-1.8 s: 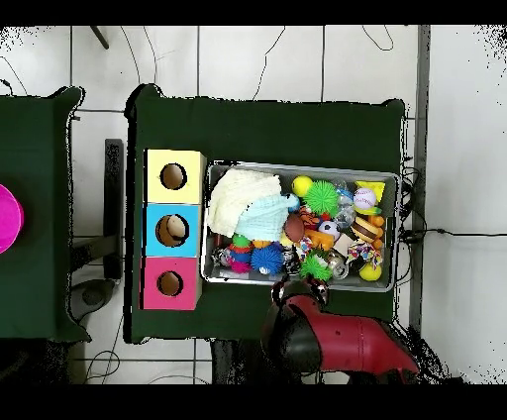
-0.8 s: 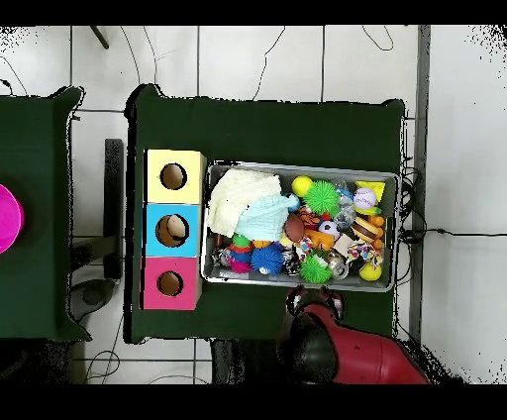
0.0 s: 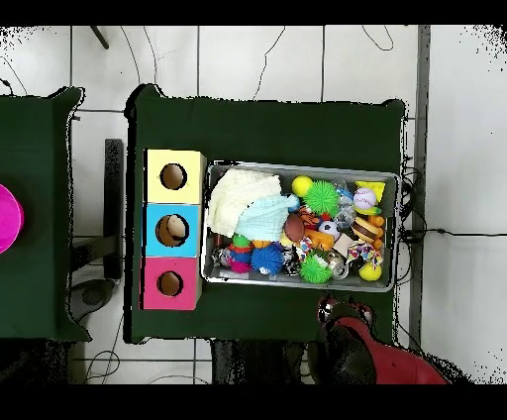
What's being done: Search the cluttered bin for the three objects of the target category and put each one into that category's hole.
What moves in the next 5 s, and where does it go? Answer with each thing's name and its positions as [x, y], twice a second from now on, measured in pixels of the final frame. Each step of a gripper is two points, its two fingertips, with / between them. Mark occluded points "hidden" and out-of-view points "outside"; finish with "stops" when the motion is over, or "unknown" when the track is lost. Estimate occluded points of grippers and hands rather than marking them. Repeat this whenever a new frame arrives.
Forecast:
gripper: [336, 294]/[352, 296] [333, 296]/[349, 297] [325, 292]/[340, 291] [325, 292]/[341, 290] [325, 292]/[341, 290] [326, 294]/[341, 290] [327, 292]/[342, 288] [334, 274]/[350, 271] [329, 276]/[344, 274] [324, 264]/[339, 262] [327, 253]/[342, 250]

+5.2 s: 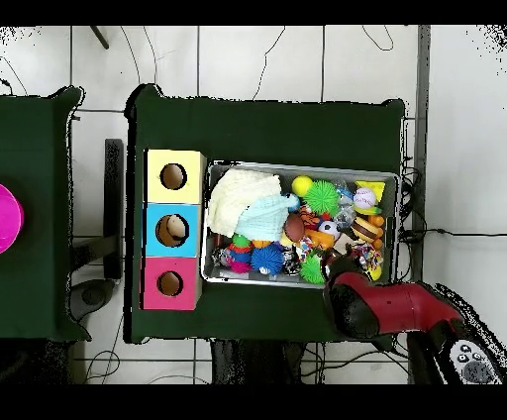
multicoloured crumpled wrapper: [364, 254] [364, 254] [364, 254] [364, 254] [366, 253] [367, 253] [367, 253] [367, 254] [354, 257] [334, 256] [314, 252]
gripper: [336, 247]/[351, 243] [351, 244]/[366, 239] [360, 254]/[374, 249] [358, 261]/[373, 258] [358, 261]/[373, 257] [362, 259]/[362, 259] [361, 259]/[361, 259] [358, 261]/[358, 261] [337, 259]/[337, 259] [313, 255]/[313, 255] [299, 254]/[299, 254]

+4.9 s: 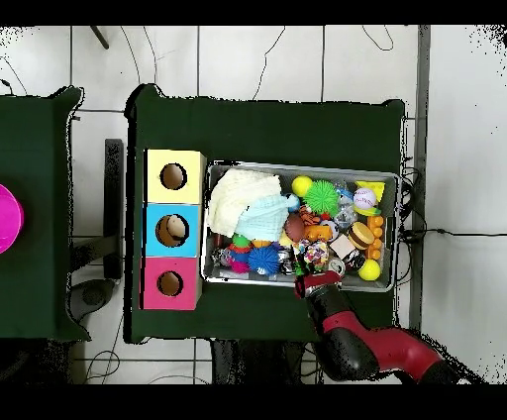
multicoloured crumpled wrapper: [315, 253] [309, 250] [308, 248] [298, 244] [266, 246] [234, 260] [223, 271] [229, 267] [226, 262] [218, 257] [215, 243]
gripper: [303, 254]/[303, 254] [295, 253]/[295, 253] [297, 249]/[297, 249] [288, 248]/[288, 248] [252, 248]/[252, 248] [220, 270]/[220, 270] [211, 283]/[211, 283] [216, 277]/[216, 277] [217, 264]/[217, 264] [207, 265]/[207, 265] [203, 248]/[203, 248]

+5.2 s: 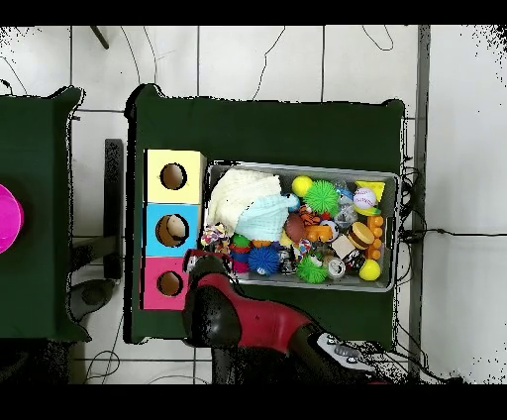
multicoloured crumpled wrapper: [215, 236] [225, 224] [242, 214] [247, 202] [260, 192] [255, 187] [234, 190] [225, 193] [206, 202] [198, 205] [198, 204]
gripper: [205, 242]/[205, 242] [215, 230]/[215, 230] [236, 219]/[236, 219] [234, 206]/[234, 206] [247, 195]/[247, 195] [243, 190]/[243, 190] [215, 195]/[215, 195] [210, 199]/[210, 199] [188, 209]/[188, 209] stops

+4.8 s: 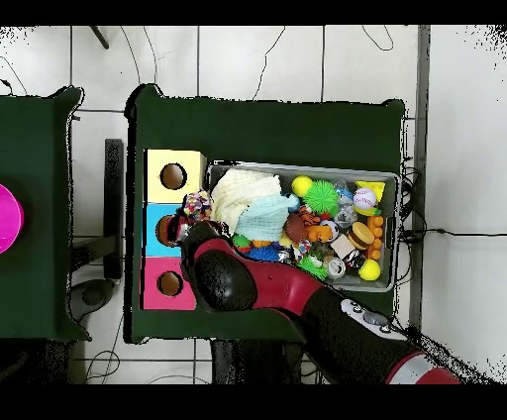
multicoloured crumpled wrapper: [198, 204] [199, 203] [200, 199] [202, 194] [204, 191] [205, 188] [207, 183] [217, 176] [238, 167] [257, 159] [253, 173]
gripper: [186, 211]/[186, 211] [187, 209]/[187, 209] [187, 206]/[187, 206] [190, 200]/[190, 200] [193, 197]/[193, 197] [195, 193]/[195, 193] [197, 188]/[197, 188] [205, 182]/[205, 182] [228, 170]/[228, 170] [243, 162]/[243, 162] [237, 177]/[237, 177]

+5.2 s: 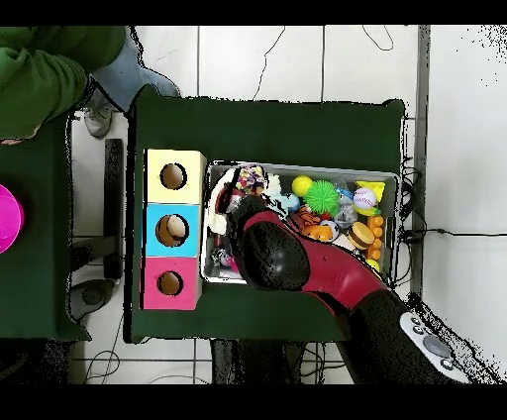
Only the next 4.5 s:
multicoloured crumpled wrapper: [251, 179] [249, 191] [223, 198] [222, 198] [241, 190] [242, 188] [237, 187] [236, 183] [207, 185] [187, 182]
gripper: [237, 186]/[237, 186] [234, 198]/[234, 198] [209, 205]/[209, 205] [210, 205]/[210, 205] [227, 196]/[227, 196] [227, 194]/[227, 194] [225, 193]/[225, 193] [219, 190]/[219, 190] [191, 193]/[191, 193] [172, 189]/[172, 189]

